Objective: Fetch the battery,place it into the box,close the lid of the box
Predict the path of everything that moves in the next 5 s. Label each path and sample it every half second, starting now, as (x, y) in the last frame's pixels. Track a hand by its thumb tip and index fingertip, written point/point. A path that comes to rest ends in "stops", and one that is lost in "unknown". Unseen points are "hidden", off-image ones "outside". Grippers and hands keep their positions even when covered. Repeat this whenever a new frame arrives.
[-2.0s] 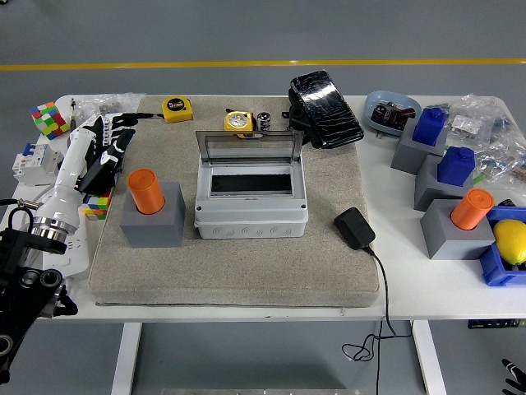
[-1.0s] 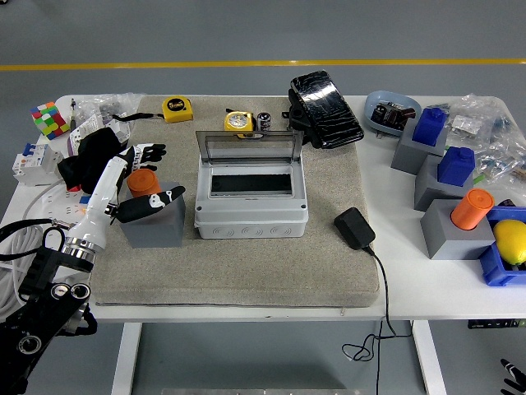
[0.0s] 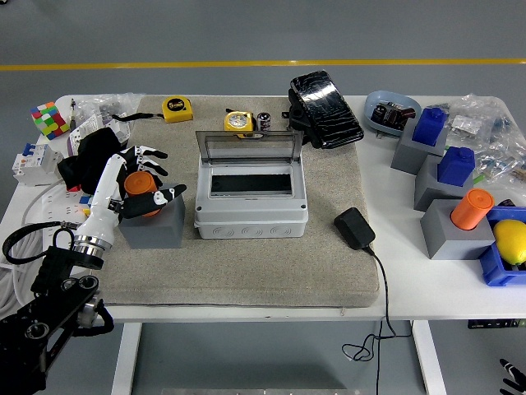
orange cylindrical battery: (144, 194) (145, 196) (152, 179) (218, 175) (252, 173) (254, 175) (239, 183) stops
left robot hand: (185, 187)/(167, 156) (187, 180)/(163, 175) (197, 165)/(173, 165) (258, 190)/(244, 173) (289, 200)/(282, 175) (290, 200)/(289, 174) (290, 202)/(295, 168) (291, 195)/(297, 156) (276, 179)/(279, 135) (272, 208)/(270, 168) (265, 215)/(263, 179)
human hand on the left: outside outside outside (12, 9)/(14, 25) (60, 8)/(64, 24) (127, 14)/(131, 32) (166, 28)/(165, 45) (204, 114)/(193, 136) (207, 132)/(196, 161) (205, 136)/(195, 161) (205, 137)/(195, 163)
human hand on the right: outside outside outside outside (244, 21)/(250, 40) (273, 100)/(294, 126) (283, 143)/(307, 178) (284, 150)/(307, 185) (281, 153)/(307, 185) stops

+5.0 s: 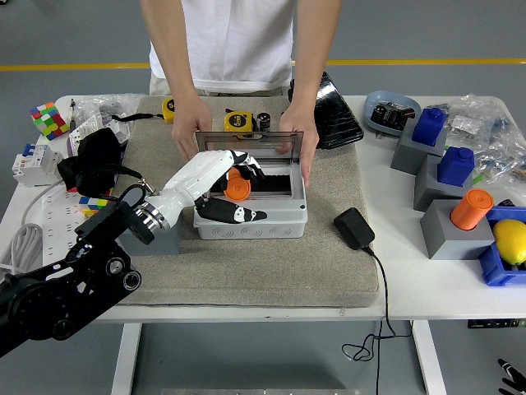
transparent box lid: (249, 146) (249, 146) (249, 146) (249, 145) (249, 144) (250, 146) (250, 147) (251, 158) (251, 172) stops
left robot hand: (265, 215)/(263, 179) (264, 210)/(260, 172) (266, 204)/(262, 166) (272, 189)/(266, 149) (275, 168)/(267, 127) (268, 143)/(259, 99) (266, 156)/(256, 122) (266, 182)/(254, 149) (269, 189)/(259, 157) (237, 126)/(226, 97) (172, 84)/(160, 60)
human hand on the left: (205, 137)/(195, 163) (205, 137)/(195, 162) (205, 137)/(195, 162) (206, 136)/(195, 165) (206, 137)/(196, 171) (206, 139)/(197, 177) (206, 139)/(197, 175) (206, 141)/(194, 164) (207, 142)/(192, 161) (139, 72)/(142, 96) (45, 56)/(31, 61)
human hand on the right: (279, 151)/(306, 185) (279, 151)/(306, 185) (279, 151)/(306, 184) (279, 151)/(307, 184) (280, 151)/(307, 185) (281, 151)/(307, 185) (280, 151)/(307, 185) (280, 151)/(307, 186) (279, 151)/(307, 185) (281, 139)/(303, 154) outside

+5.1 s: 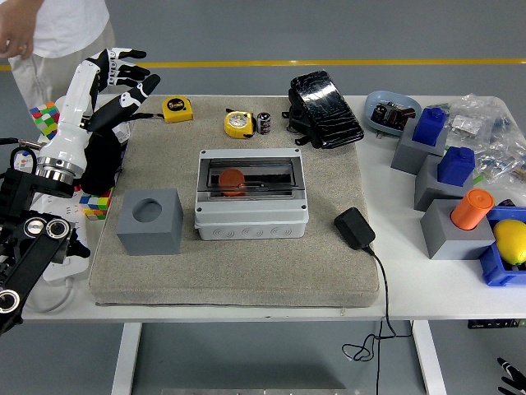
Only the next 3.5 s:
left robot hand: (158, 77)/(145, 54) (133, 65)/(118, 42) (136, 78)/(121, 55) (133, 77)/(123, 59) (130, 75)/(120, 59) (127, 74)/(119, 59) (127, 76)/(120, 63) (128, 80)/(122, 67)
right robot hand: (498, 359)/(501, 378) (494, 349)/(497, 367) (496, 354)/(499, 373) (497, 357)/(501, 376) (497, 358)/(501, 377) (499, 357)/(502, 376) (498, 356)/(500, 375) (495, 359)/(496, 377)

